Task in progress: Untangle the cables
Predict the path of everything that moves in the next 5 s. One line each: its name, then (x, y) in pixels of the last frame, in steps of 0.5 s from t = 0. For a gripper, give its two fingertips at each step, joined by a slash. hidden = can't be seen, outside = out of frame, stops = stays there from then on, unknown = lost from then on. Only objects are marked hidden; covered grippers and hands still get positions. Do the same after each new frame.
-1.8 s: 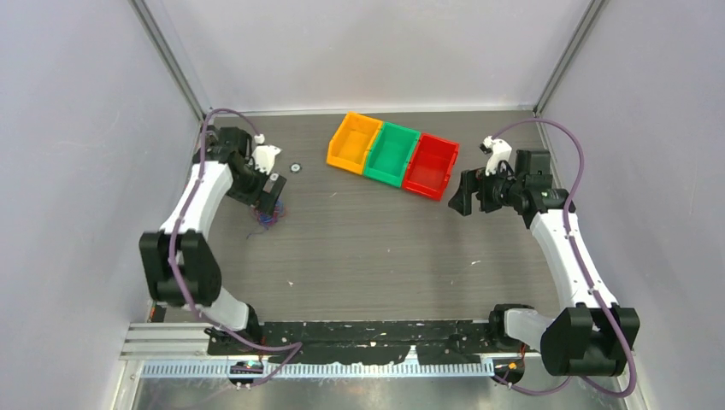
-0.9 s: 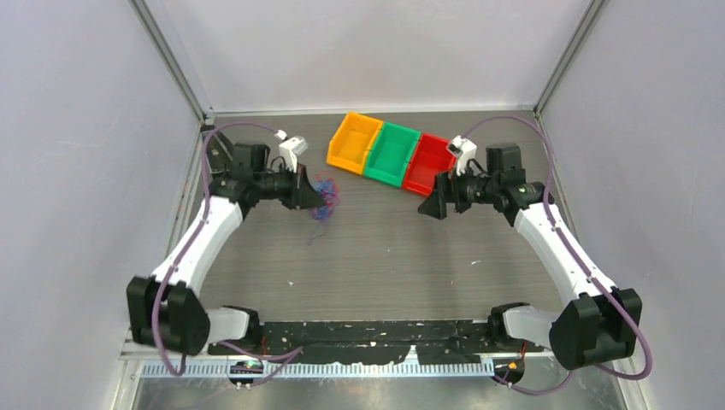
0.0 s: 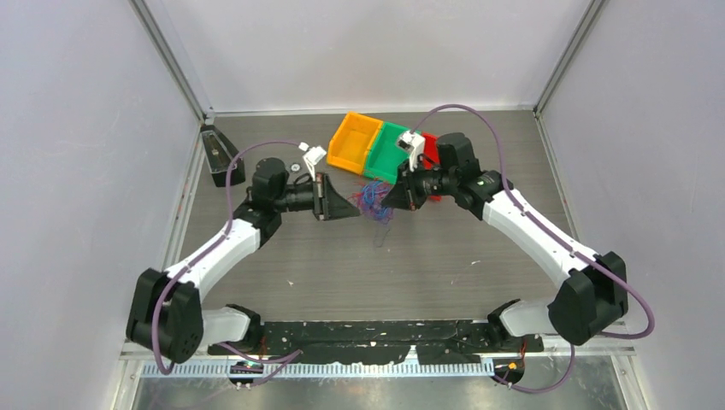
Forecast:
red and blue cable bundle: (375, 203) (377, 218) (378, 225) (370, 221) (354, 227) (364, 261) (382, 254) (380, 249) (374, 248) (396, 237) (442, 247)
red cable: (372, 200) (376, 215) (377, 221) (364, 221) (344, 228) (350, 249) (362, 242) (358, 236) (357, 232) (350, 213) (327, 213)
purple cable: (376, 206) (378, 221) (379, 230) (361, 226) (339, 231) (353, 261) (369, 253) (367, 247) (364, 243) (373, 225) (406, 233)
purple cable: (376, 206) (378, 221) (379, 230) (363, 227) (342, 232) (353, 265) (373, 259) (373, 253) (369, 249) (389, 231) (433, 241)
robot's left gripper: (357, 209)/(359, 210) (329, 208)/(342, 225) (375, 232)/(375, 234) (327, 227)/(327, 228) (293, 239)/(294, 240) (335, 244)/(335, 246) (353, 237)/(353, 239) (330, 229)/(337, 244) (350, 232)/(354, 245) (307, 222)/(307, 223) (255, 221)/(256, 222)
robot's right gripper: (384, 202)/(385, 201) (400, 210)/(400, 208) (379, 226)/(379, 224) (418, 205)/(419, 204) (470, 209)/(471, 208) (422, 232)/(436, 212) (362, 245)/(369, 223) (364, 238)/(364, 237) (363, 239)/(364, 238) (400, 224)/(401, 223) (448, 225)/(448, 224)

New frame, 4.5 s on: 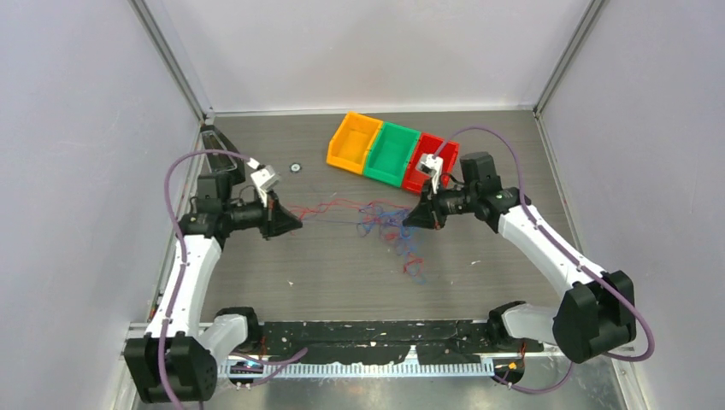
red and blue cable bundle: (398, 236) (446, 248) (447, 252) (448, 256) stops
red cable: (349, 211) (325, 213) (326, 213) (327, 214) (333, 207) (336, 207) (340, 174) (354, 181) (350, 179) (354, 162) (381, 136)
purple cable: (374, 223) (409, 234) (412, 242) (415, 249) (416, 253) (416, 253) (417, 245) stops
purple cable: (391, 229) (437, 242) (437, 250) (437, 257) stops
robot's left gripper: (301, 222)/(302, 222) (255, 223)/(256, 223) (269, 232)/(270, 233) (294, 213)/(294, 214) (310, 179)/(311, 180) (308, 176)/(309, 177) (307, 202)/(308, 202) (304, 203)/(321, 215) (339, 209)/(353, 227) (365, 202)/(379, 222) (384, 209)/(384, 210)
robot's right gripper: (404, 223)/(405, 222) (449, 226)/(450, 225) (442, 232)/(444, 228) (430, 226)/(444, 208) (354, 214)/(364, 193) (323, 197)/(323, 196) (334, 136)/(334, 135) (345, 118)/(345, 117) (344, 117)/(345, 117) (351, 100)/(351, 99) (380, 78)/(380, 77)

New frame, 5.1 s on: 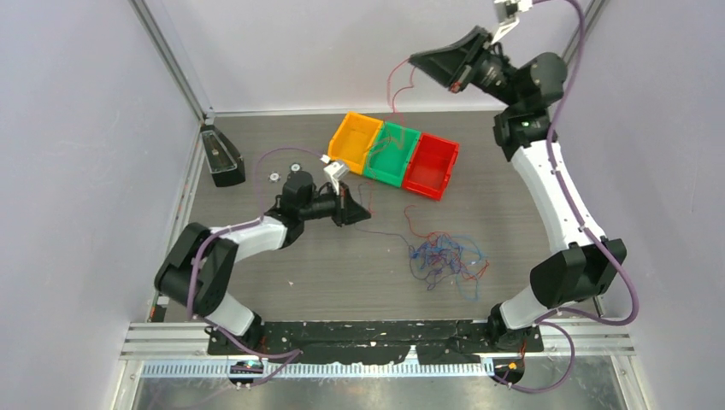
red and blue cable bundle: (449, 258) (449, 258) (449, 258) (449, 258) (449, 258) (449, 258) (449, 258) (445, 258) (421, 254) (416, 254) (415, 254)
red cable: (392, 127) (429, 114) (427, 138) (433, 152) (434, 158) (431, 168) stops
purple cable: (412, 246) (401, 249) (401, 249) (401, 249) (401, 249) (401, 249) (401, 249) (396, 248) (361, 239) (367, 243) (369, 243)
purple cable: (437, 261) (435, 261) (435, 261) (435, 261) (435, 261) (435, 261) (435, 261) (431, 261) (405, 261) (400, 261) (399, 261)
robot's left gripper: (370, 213)/(370, 213) (345, 235)/(346, 235) (345, 234)/(345, 234) (345, 233)/(345, 234) (344, 233)/(345, 234) (344, 233)/(345, 233) (344, 233)/(345, 233) (340, 233)/(340, 233) (303, 223)/(307, 223) (340, 219)/(355, 240) (381, 254)/(385, 260)
robot's right gripper: (409, 59)/(409, 59) (430, 62)/(430, 62) (424, 102)/(425, 102) (436, 115)/(437, 114) (445, 119)/(446, 118) (427, 156)/(428, 155) (427, 172)/(432, 169) (424, 161)/(443, 145) (435, 237)/(449, 217) (432, 254)/(443, 239) (430, 254)/(442, 240)

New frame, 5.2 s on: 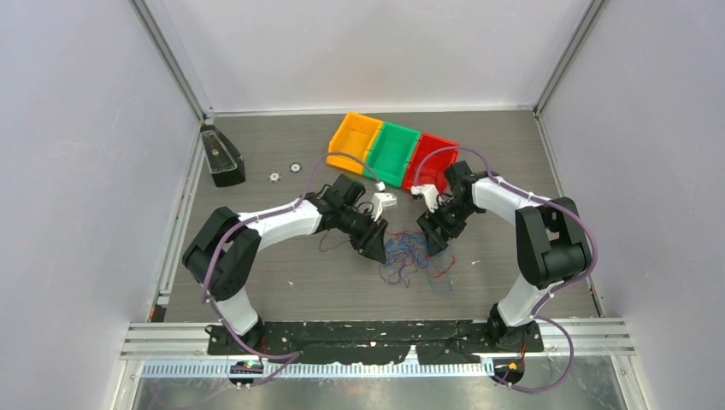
purple cable: (369, 243) (369, 243) (369, 243) (369, 238) (340, 197) (293, 134) (309, 107) (356, 100) (378, 83) (390, 74) (399, 81)
purple cable: (399, 261) (399, 261) (399, 261) (396, 253) (386, 244) (384, 250) stops
robot's left gripper: (383, 255)/(387, 261) (388, 260)/(390, 263) (386, 266)/(388, 268) (376, 250)/(376, 251) (303, 165)/(304, 166) (239, 107)/(241, 108) (274, 99)/(274, 99) (342, 84)/(343, 84) (372, 52)/(373, 52) (383, 70)/(384, 70) (388, 67)/(389, 67)
robot's right gripper: (430, 254)/(442, 240) (430, 253)/(442, 240) (431, 251)/(442, 240) (439, 242)/(440, 241) (441, 242)/(441, 241) (441, 242)/(441, 241) (431, 239)/(443, 223) (433, 217)/(453, 200) (434, 215)/(454, 200) stops

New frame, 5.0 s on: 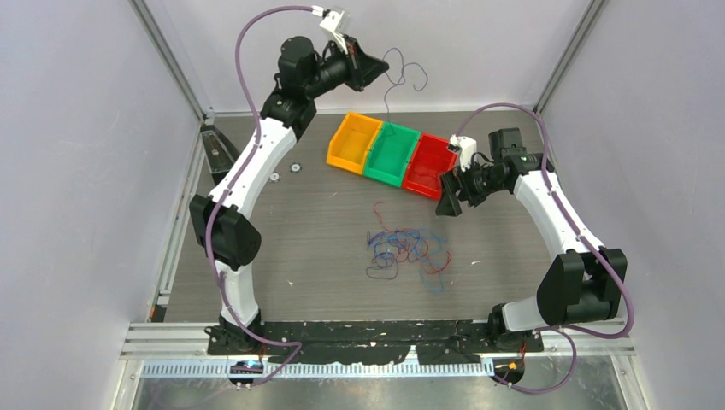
red and blue cable bundle: (412, 249) (412, 249) (412, 249) (412, 249) (412, 249) (412, 249) (412, 249) (410, 248) (399, 246) (388, 237) (383, 231)
purple cable: (400, 82) (399, 101) (396, 126) (394, 152) stops
purple cable: (386, 255) (386, 255) (386, 255) (386, 255) (386, 255) (386, 255) (386, 255) (386, 255) (375, 249) (369, 237) (368, 231)
robot's left gripper: (388, 64)/(389, 64) (389, 81)/(389, 81) (380, 134)/(381, 134) (388, 153)/(389, 154) (369, 140)/(389, 156) (356, 244)/(362, 251) (368, 259)/(373, 266) (343, 247)/(356, 260) (336, 242)/(351, 255) (341, 239)/(350, 258) (348, 234)/(353, 255)
robot's right gripper: (438, 212)/(458, 198) (440, 211)/(461, 198) (443, 211)/(463, 199) (443, 214)/(463, 202) (444, 223)/(462, 211) (427, 248)/(442, 236) (412, 251)/(427, 238) (382, 250)/(396, 229) (374, 242)/(375, 241) (366, 212)/(367, 211) (368, 216)/(368, 215)

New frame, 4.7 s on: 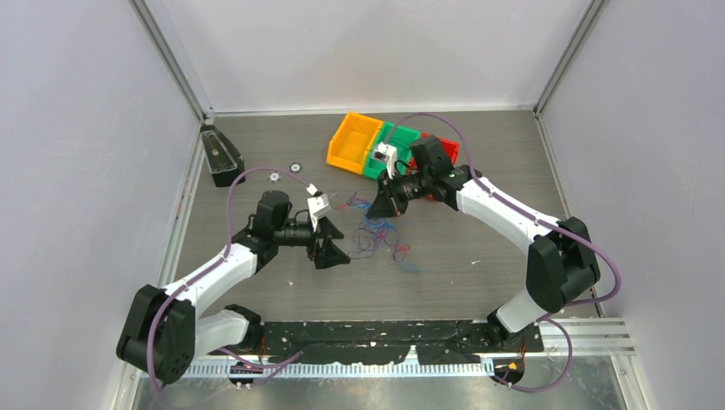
red and blue cable bundle: (383, 231) (383, 231) (404, 231) (414, 239) (422, 247) (426, 244) (423, 245) (418, 247) (422, 249) stops
purple cable: (368, 231) (368, 231) (364, 231) (331, 223) (295, 200) (202, 128) (221, 122) (303, 159) (343, 107) (363, 108) (367, 98)
robot's left gripper: (343, 237)/(350, 258) (353, 239)/(357, 258) (332, 252)/(332, 253) (285, 226)/(286, 227) (256, 192)/(256, 193) (195, 124)/(196, 124) (206, 106)/(207, 106) (284, 99)/(285, 100) (324, 72)/(325, 73) (360, 52)/(361, 52) (371, 57)/(372, 57)
robot's right gripper: (368, 216)/(368, 215) (367, 214)/(368, 213) (394, 208)/(395, 208) (428, 224)/(429, 223) (446, 241)/(447, 240) (451, 247)/(452, 246) (440, 251)/(448, 241) (429, 249)/(444, 228) (431, 240)/(449, 221) (435, 231)/(455, 214) (436, 232)/(455, 216)

